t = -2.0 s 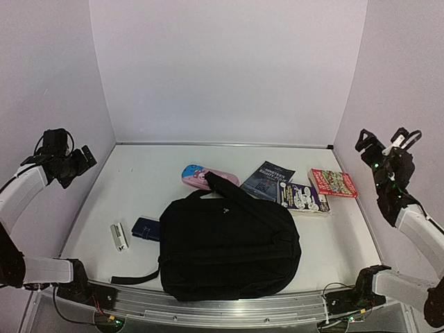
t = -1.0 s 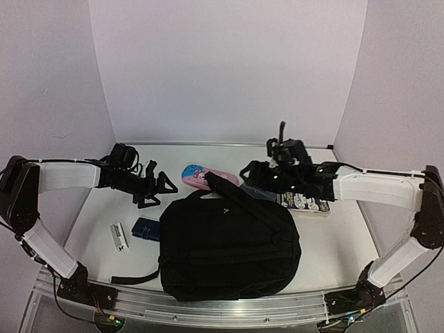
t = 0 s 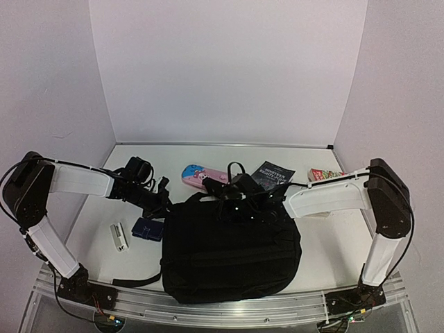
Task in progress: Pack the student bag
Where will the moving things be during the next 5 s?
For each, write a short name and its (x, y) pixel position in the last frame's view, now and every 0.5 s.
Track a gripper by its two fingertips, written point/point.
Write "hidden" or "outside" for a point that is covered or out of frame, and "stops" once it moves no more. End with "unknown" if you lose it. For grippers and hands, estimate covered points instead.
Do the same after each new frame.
left gripper: (173, 208)/(171, 211) (175, 207)/(173, 211) (176, 207)/(174, 211) (178, 205)/(172, 213) (180, 201)/(176, 205) (206, 201)/(198, 210) (214, 209)/(210, 216) (217, 210)/(215, 215) (221, 209)/(219, 212) (218, 210)/(216, 213) (206, 207)/(202, 212)
right gripper: (216, 214)/(223, 219) (219, 217)/(225, 222) (218, 218)/(223, 223) (208, 213)/(214, 219) (208, 194)/(215, 205) (265, 196)/(270, 205) (282, 204)/(287, 212) (282, 210)/(285, 215) stops

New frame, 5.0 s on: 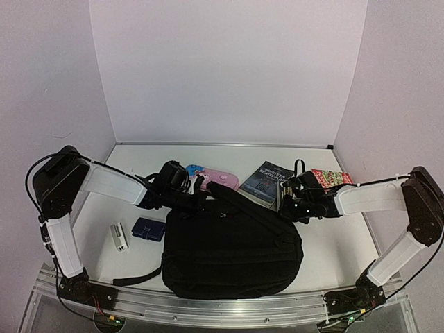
navy blue wallet: (148, 230) (148, 230) (148, 230) (148, 230) (150, 229) (150, 227) (148, 208) (148, 188) (183, 196) (193, 211) (196, 214)
left gripper: (207, 207)/(203, 212) (191, 208)/(180, 216) (175, 210)/(157, 221) (160, 211)/(135, 225) (151, 219)/(136, 231) (142, 225)/(136, 234) (137, 204)/(134, 210) (134, 181)/(134, 184) (175, 182)/(174, 184) (189, 195)/(187, 197) (192, 194)/(189, 198)
right gripper: (279, 213)/(282, 216) (281, 208)/(284, 213) (284, 203)/(287, 209) (286, 198)/(289, 205) (287, 197)/(291, 204) (287, 195)/(292, 202) (281, 179)/(287, 189) (266, 162)/(277, 174) (210, 176)/(218, 188) (200, 194)/(205, 198) (203, 196)/(206, 201)

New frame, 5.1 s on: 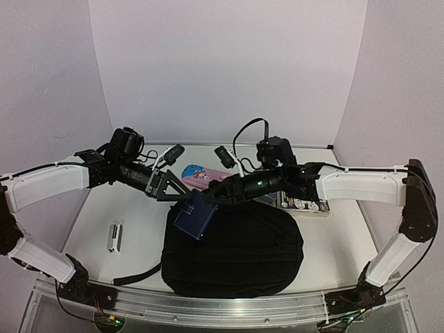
black backpack: (231, 244) (231, 244) (231, 244) (231, 244) (228, 235) (223, 220) (221, 212) (221, 213) (221, 213) (223, 218) (227, 227)
navy blue wallet: (196, 214) (197, 207) (186, 193) (173, 178) (169, 173) (169, 174) (160, 171) (139, 161) (139, 161) (141, 162) (143, 164)
left gripper: (192, 194)/(189, 198) (191, 200)/(189, 203) (180, 188)/(179, 191) (168, 174)/(166, 176) (164, 170)/(162, 172) (164, 171)/(162, 173) (155, 168)/(154, 170) (135, 159)/(133, 161) (135, 159)/(133, 161) (135, 160)/(134, 162) (137, 162)/(136, 164)
right gripper: (203, 196)/(206, 201) (207, 189)/(208, 193) (239, 202)/(241, 207) (276, 218)/(279, 223) (280, 205)/(284, 209) (269, 178)/(274, 181) (235, 177)/(241, 180) (172, 215)/(178, 219) (165, 227)/(170, 230) (170, 242)/(175, 245) (183, 260)/(188, 263)

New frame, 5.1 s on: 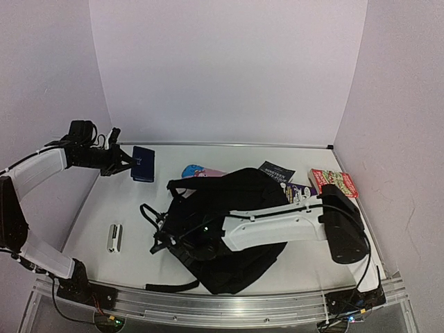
black backpack: (228, 228) (237, 233) (270, 211) (270, 211) (271, 212) (268, 214) (251, 225) (241, 235) (235, 240) stops
navy blue wallet: (143, 164) (147, 168) (152, 170) (153, 172) (154, 173) (154, 173) (154, 173) (158, 175) (160, 177) (164, 182) (168, 188)
pink and blue pencil case: (210, 178) (210, 178) (211, 178) (211, 178) (211, 178) (211, 178) (209, 178) (196, 177) (189, 177) stops
purple paperback book: (303, 199) (303, 199) hidden hidden (318, 191) hidden hidden hidden (318, 191) stops
left gripper: (137, 162)/(136, 164) (142, 165)/(140, 167) (147, 168)/(146, 170) (148, 169)/(146, 171) (148, 170)/(147, 172) (149, 170)/(147, 172) (149, 170)/(148, 172) (152, 172)/(151, 174) (155, 174)/(154, 177) (159, 179)/(157, 182) (162, 184)/(161, 187)
right gripper: (185, 263)/(190, 266) (211, 270)/(217, 269) (249, 223)/(258, 224) (251, 205)/(261, 207) (228, 185)/(237, 187) (222, 198)/(229, 199) (201, 225)/(207, 226) (198, 233)/(207, 233) (200, 245)/(210, 244) (201, 248)/(209, 247) (202, 249)/(208, 249)

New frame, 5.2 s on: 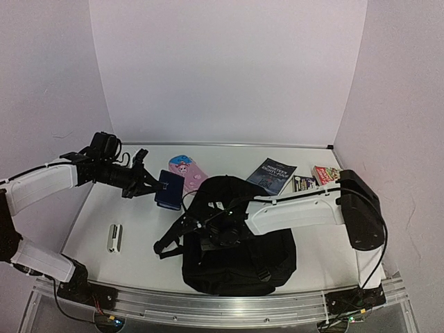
navy blue wallet: (170, 190) (185, 220) (193, 234) (196, 232) hidden hidden hidden hidden hidden hidden hidden
left gripper: (164, 186)/(162, 189) (179, 213)/(177, 216) (187, 226)/(185, 229) (192, 224)/(189, 227) (194, 223)/(190, 227) (196, 222)/(192, 226) (193, 230)/(188, 235) (189, 242)/(183, 246) (185, 254)/(177, 258) (183, 257)/(175, 262) (181, 259)/(175, 264)
right gripper: (202, 250)/(208, 249) (207, 242)/(212, 242) (207, 239)/(213, 239) (206, 237)/(212, 237) (203, 230)/(208, 231) (199, 224)/(204, 226) (197, 230)/(201, 232) (195, 240)/(199, 243) (192, 250)/(197, 253) stops

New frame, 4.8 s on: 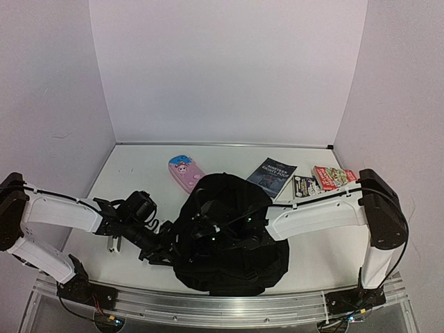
black backpack: (230, 237) (230, 235) (232, 231) (231, 220) stops
left gripper: (182, 258)/(174, 265) (182, 257)/(176, 261) (184, 253)/(179, 257) (186, 238)/(181, 242) (184, 246)/(173, 255) (187, 247)/(178, 258) (194, 244)/(186, 251) (193, 246)/(190, 250) (191, 247)/(188, 250) (190, 245)/(184, 250) (192, 238)/(177, 247)
right gripper: (191, 253)/(196, 255) (192, 248)/(196, 251) (192, 241)/(196, 243) (196, 215)/(200, 217) (197, 216)/(201, 219) (195, 221)/(199, 223) (194, 222)/(198, 225) (194, 219)/(198, 221) (199, 204)/(205, 205) (206, 190)/(213, 191) (214, 181)/(223, 182)

